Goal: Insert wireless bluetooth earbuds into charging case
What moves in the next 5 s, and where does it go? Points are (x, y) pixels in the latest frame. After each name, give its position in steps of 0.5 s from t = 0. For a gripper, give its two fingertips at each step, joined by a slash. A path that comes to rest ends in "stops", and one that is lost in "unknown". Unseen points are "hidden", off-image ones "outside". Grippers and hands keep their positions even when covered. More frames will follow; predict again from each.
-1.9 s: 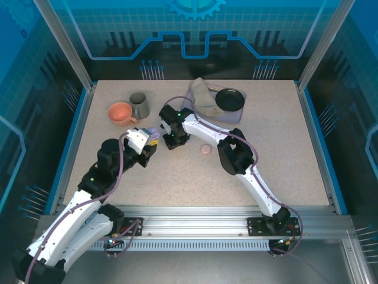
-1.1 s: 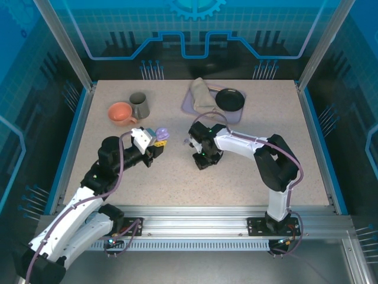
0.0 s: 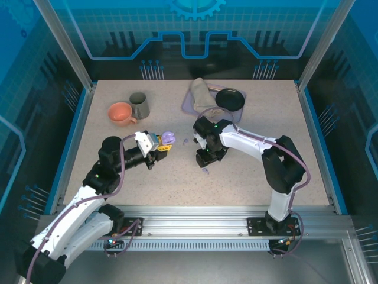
purple earbud charging case: (167, 139) (167, 139) (167, 139) (168, 140) (173, 140) (183, 140) (192, 140) (201, 138) (206, 135) stops
robot's left gripper: (168, 140)/(170, 144) (168, 140)/(170, 144) (168, 140)/(170, 144) (168, 141)/(170, 145) (168, 141)/(170, 145) (171, 142)/(173, 146) (189, 145)/(190, 149) (205, 138)/(207, 142) (208, 136)/(210, 141) stops
robot's right gripper: (203, 164)/(211, 161) (201, 169)/(208, 165) (202, 172)/(208, 168) (203, 172)/(208, 169) (204, 171)/(208, 169) (209, 163)/(213, 162) (223, 138)/(226, 137) (217, 134)/(220, 133) (208, 134)/(211, 132) (205, 135)/(209, 133) (208, 132)/(211, 130)

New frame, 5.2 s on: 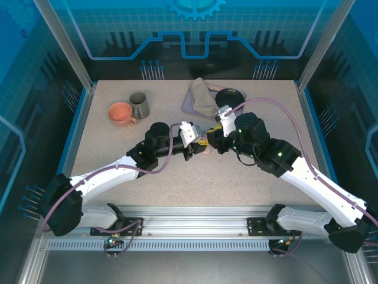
robot's right gripper: (208, 131)/(212, 130) (207, 132)/(210, 130) (207, 134)/(211, 132) (210, 131)/(213, 129) (209, 130)/(212, 128) (208, 128)/(212, 127) (208, 128)/(211, 126) (208, 129)/(211, 128) (207, 131)/(212, 129) (206, 132)/(216, 128) (220, 120)/(236, 116)

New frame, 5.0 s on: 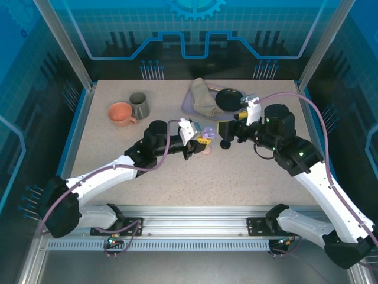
purple earbud charging case: (208, 133) (190, 144) (183, 148) (178, 150) stops
purple earbud: (207, 135) (189, 146) (181, 151) (176, 153) stops
robot's left gripper: (208, 135)/(210, 139) (191, 144)/(192, 149) (182, 147)/(184, 152) (178, 149)/(180, 154) stops
robot's right gripper: (220, 120)/(235, 116) (216, 120)/(231, 124) (189, 129)/(203, 130) (180, 134)/(193, 134) (179, 138)/(191, 138) (182, 140)/(190, 139) (185, 142)/(191, 140) (185, 142)/(191, 141) (183, 141)/(189, 139) stops

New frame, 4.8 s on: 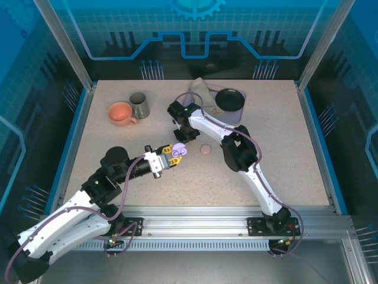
robot's right gripper: (184, 142)/(188, 141) (185, 143)/(189, 142) (190, 144)/(193, 143) (190, 146)/(193, 146) (190, 149)/(196, 148) (190, 150)/(196, 149) (191, 152)/(195, 151) (189, 147)/(195, 145) (190, 149)/(196, 147) stops

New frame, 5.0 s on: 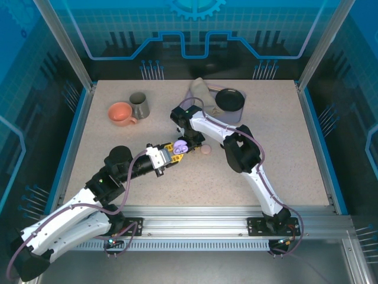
purple earbud charging case: (180, 147) (180, 147) (188, 141) (196, 134) (198, 130) (198, 130) (198, 130) (198, 130) (199, 130) (200, 132) (199, 134)
purple earbud: (178, 150) (178, 150) (186, 143) (195, 137) (197, 132) (197, 132) (197, 132) (197, 132) (198, 133) (198, 134) (198, 136)
robot's left gripper: (180, 147)/(182, 152) (180, 148)/(182, 152) (185, 145)/(187, 149) (196, 135)/(198, 139) (199, 131)/(201, 134) (199, 131)/(202, 135) (199, 131)/(202, 135) (199, 131)/(202, 134) (199, 131)/(202, 134) (200, 133)/(202, 137) (201, 135)/(203, 139)
robot's right gripper: (190, 151)/(195, 149) (192, 151)/(196, 150) (206, 130)/(210, 130) (218, 113)/(222, 113) (208, 121)/(211, 121) (201, 124)/(205, 124) (202, 124)/(205, 124) (200, 126)/(205, 125) (198, 125)/(210, 123) (212, 121)/(224, 116) (201, 133)/(207, 128)

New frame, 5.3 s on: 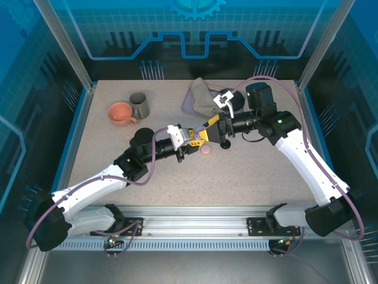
purple earbud charging case: (199, 134) (200, 136) (201, 137) (202, 139) (203, 142) (203, 144) (203, 144) (204, 143) (208, 150) (204, 167) (202, 173)
robot's left gripper: (201, 134)/(203, 138) (202, 134)/(204, 139) (202, 135)/(203, 140) (202, 137)/(204, 142) (203, 141)/(204, 146) (203, 142)/(204, 147) (203, 142)/(204, 147) (202, 141)/(204, 150) (187, 136)/(194, 153) (179, 134)/(187, 152) (179, 135)/(187, 152)
robot's right gripper: (200, 132)/(204, 127) (201, 133)/(205, 128) (203, 133)/(208, 126) (222, 148)/(228, 126) (213, 154)/(214, 135) (207, 145)/(207, 132) (205, 148)/(204, 138) (205, 146)/(205, 140) (212, 149)/(212, 144) (205, 171)/(205, 167) (203, 175)/(204, 172)

